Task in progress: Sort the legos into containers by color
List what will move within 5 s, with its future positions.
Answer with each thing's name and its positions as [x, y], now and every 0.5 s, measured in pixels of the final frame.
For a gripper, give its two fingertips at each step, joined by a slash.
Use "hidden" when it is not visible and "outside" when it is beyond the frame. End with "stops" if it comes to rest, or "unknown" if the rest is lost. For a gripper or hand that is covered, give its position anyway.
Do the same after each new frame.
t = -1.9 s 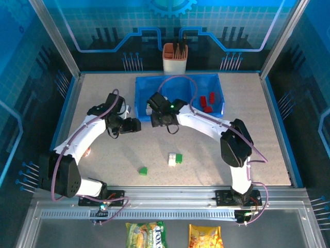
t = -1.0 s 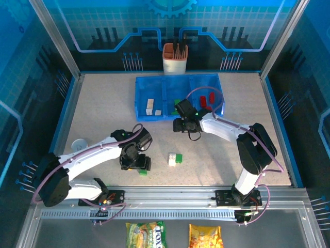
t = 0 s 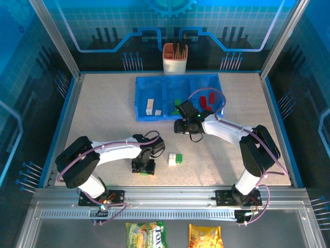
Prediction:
green lego brick: [144, 171] [143, 170] hidden hidden hidden hidden hidden hidden hidden hidden [179, 106]
robot's left gripper: [140, 173]/[149, 174] [141, 173]/[148, 174] [151, 163]/[158, 164] [172, 146]/[179, 147] [180, 123]/[187, 125] [177, 109]/[183, 110] [175, 108]/[182, 109] [175, 108]/[182, 109] [174, 111]/[182, 112] [172, 129]/[180, 131] [165, 148]/[174, 150]
robot's right gripper: [178, 129]/[188, 129] [178, 128]/[188, 129] [184, 131]/[193, 131] [201, 132]/[211, 133] [213, 135]/[224, 136] [218, 139]/[228, 140] [219, 140]/[230, 141] [217, 140]/[228, 142] [211, 140]/[221, 141] [204, 138]/[215, 139] [202, 138]/[212, 139]

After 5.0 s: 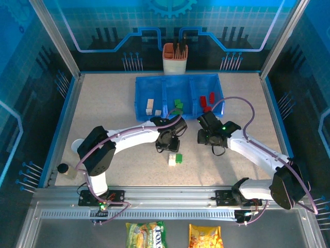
white lego brick: [172, 159] [172, 159] [172, 159] [171, 159] [170, 159] [169, 158] [165, 150] [159, 137] [151, 109] [154, 103] [155, 105]
robot's left gripper: [165, 147]/[174, 149] [163, 156]/[174, 158] [164, 157]/[176, 158] [164, 159]/[175, 160] [163, 159]/[173, 160] [165, 159]/[172, 160] [164, 157]/[170, 158] [156, 139]/[162, 139] [149, 110]/[154, 110] [150, 103]/[156, 102] [152, 107]/[158, 107]

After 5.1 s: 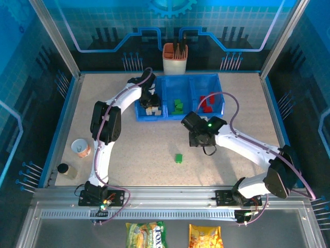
robot's left gripper: [151, 107]/[158, 106] [151, 105]/[158, 104] [141, 103]/[149, 102] [125, 110]/[134, 110] [122, 115]/[130, 115] [122, 115]/[131, 115] [122, 114]/[131, 115] [124, 114]/[132, 115] stops
robot's right gripper: [194, 141]/[204, 140] [186, 141]/[196, 140] [176, 148]/[186, 147] [174, 155]/[184, 155] [174, 161]/[181, 161] [174, 160]/[180, 160] [168, 148]/[174, 148] [172, 131]/[178, 131] [178, 115]/[184, 115] [176, 107]/[181, 107] [177, 101]/[183, 101]

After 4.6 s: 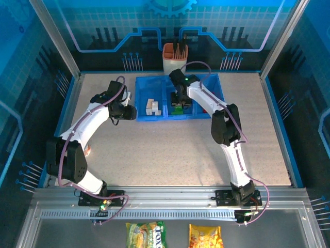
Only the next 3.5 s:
robot's left gripper: [125, 115]/[133, 115] [126, 115]/[134, 116] [126, 115]/[134, 116] [126, 115]/[134, 116] [127, 113]/[136, 114] [120, 114]/[135, 112] [109, 124]/[127, 120] [104, 121]/[122, 120]
robot's right gripper: [175, 106]/[181, 106] [178, 100]/[184, 100] [175, 100]/[181, 100] [174, 100]/[181, 100] [180, 95]/[189, 94] [210, 108]/[222, 108] [222, 119]/[241, 121] [219, 117]/[237, 117]

